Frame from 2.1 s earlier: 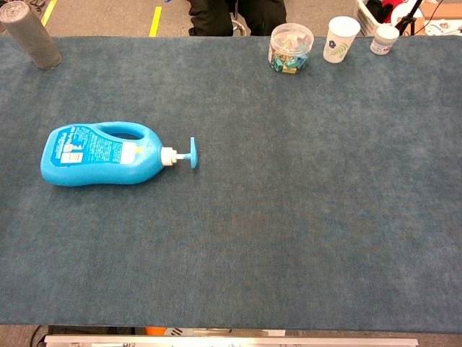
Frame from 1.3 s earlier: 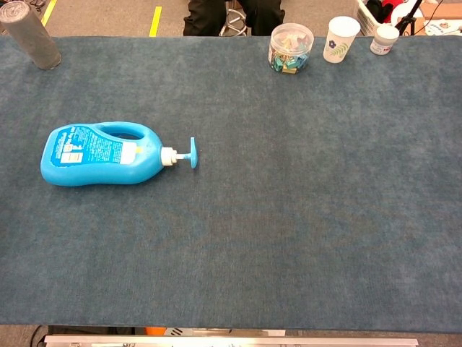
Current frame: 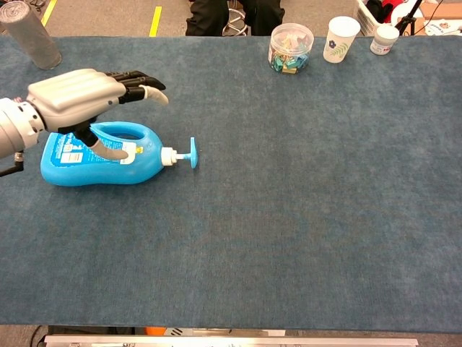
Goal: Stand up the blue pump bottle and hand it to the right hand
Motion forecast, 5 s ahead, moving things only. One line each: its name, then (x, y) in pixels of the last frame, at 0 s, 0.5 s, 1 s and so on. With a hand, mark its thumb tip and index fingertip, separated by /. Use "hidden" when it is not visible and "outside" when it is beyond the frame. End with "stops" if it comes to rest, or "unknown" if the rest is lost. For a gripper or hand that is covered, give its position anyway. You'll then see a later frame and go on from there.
blue pump bottle: (108, 154) (108, 154) (102, 155) (88, 157) (75, 162) (72, 163) (72, 163) (72, 163) (71, 164) (70, 161) (73, 152)
left robot hand: (126, 155)/(167, 103) (153, 168)/(190, 128) (161, 177)/(194, 142) (145, 185)/(181, 152) (131, 191)/(173, 156) (114, 195)/(154, 159) (117, 205)/(148, 175) (124, 206)/(144, 182) (125, 201)/(136, 185) (128, 194)/(133, 181) (127, 173)/(135, 153)

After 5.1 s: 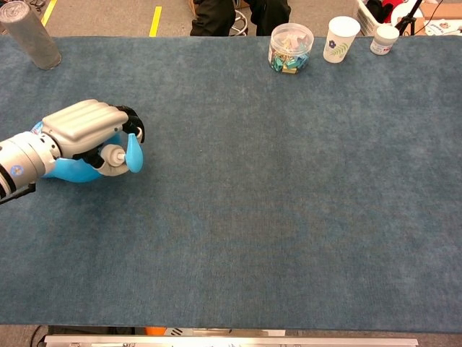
blue pump bottle: (74, 150) (73, 139) (70, 127) (76, 119) (97, 109) (111, 95) (104, 91) (102, 96) (106, 104) (110, 105) (117, 106)
left robot hand: (127, 168)/(136, 147) (123, 131)/(124, 116) (113, 104)/(107, 97) (111, 81)/(103, 74) (117, 54)/(108, 46) (118, 30)/(108, 23) (108, 30)/(97, 25) (105, 29)/(95, 24) (108, 37)/(99, 27) (109, 25)/(101, 0) (108, 21)/(97, 0)

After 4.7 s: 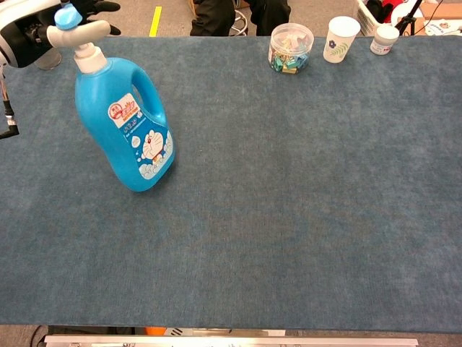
blue pump bottle: (121, 114) (114, 100) (110, 100) stops
left robot hand: (109, 27)/(101, 0) (108, 17)/(94, 0) (104, 29)/(92, 0) (105, 40)/(112, 6) (102, 67)/(117, 12) (91, 90)/(108, 25) (79, 99)/(94, 38) (74, 109)/(87, 53) (81, 118)/(90, 65) (87, 123)/(95, 72) (97, 122)/(102, 78)

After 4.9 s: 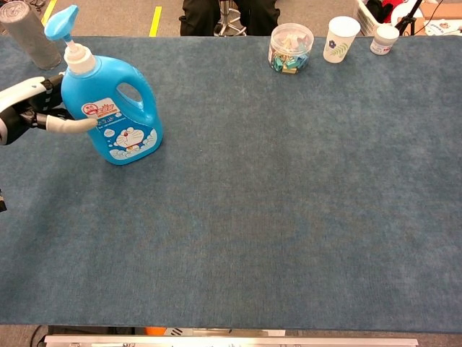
blue pump bottle: (109, 102) (111, 100) (111, 92) (118, 68) (131, 54) (138, 53) (144, 38) (149, 35) (152, 37) stops
left robot hand: (96, 122)/(102, 77) (101, 120)/(103, 81) (101, 109)/(101, 75) (103, 85)/(102, 49) (112, 72)/(110, 30) (119, 70)/(118, 29) (125, 56)/(122, 17) (130, 54)/(126, 14) (133, 56)/(129, 17) stops
right robot hand: outside outside outside (431, 48)/(426, 0) (364, 54)/(344, 0) (274, 39)/(257, 4) (218, 17)/(196, 0) (190, 20)/(167, 0) (177, 27)/(162, 0) (172, 18)/(162, 1) (170, 7)/(163, 7)

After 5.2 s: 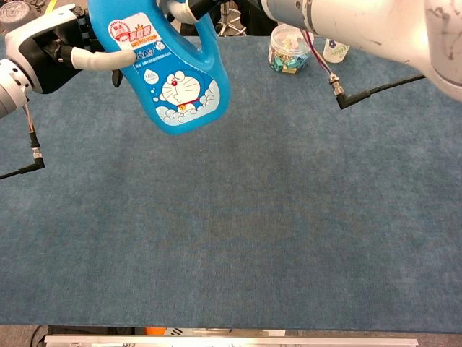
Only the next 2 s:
blue pump bottle: (154, 38) (155, 36) (162, 33) (176, 24) (188, 17)
left robot hand: (135, 56)/(131, 19) (133, 57)/(132, 17) (126, 61)/(129, 11) (105, 73)/(110, 17) (92, 91)/(100, 21)
right robot hand: (168, 4)/(163, 9) (168, 2)/(163, 8) (174, 1)/(170, 5) (193, 0)/(188, 1) (209, 0)/(204, 0)

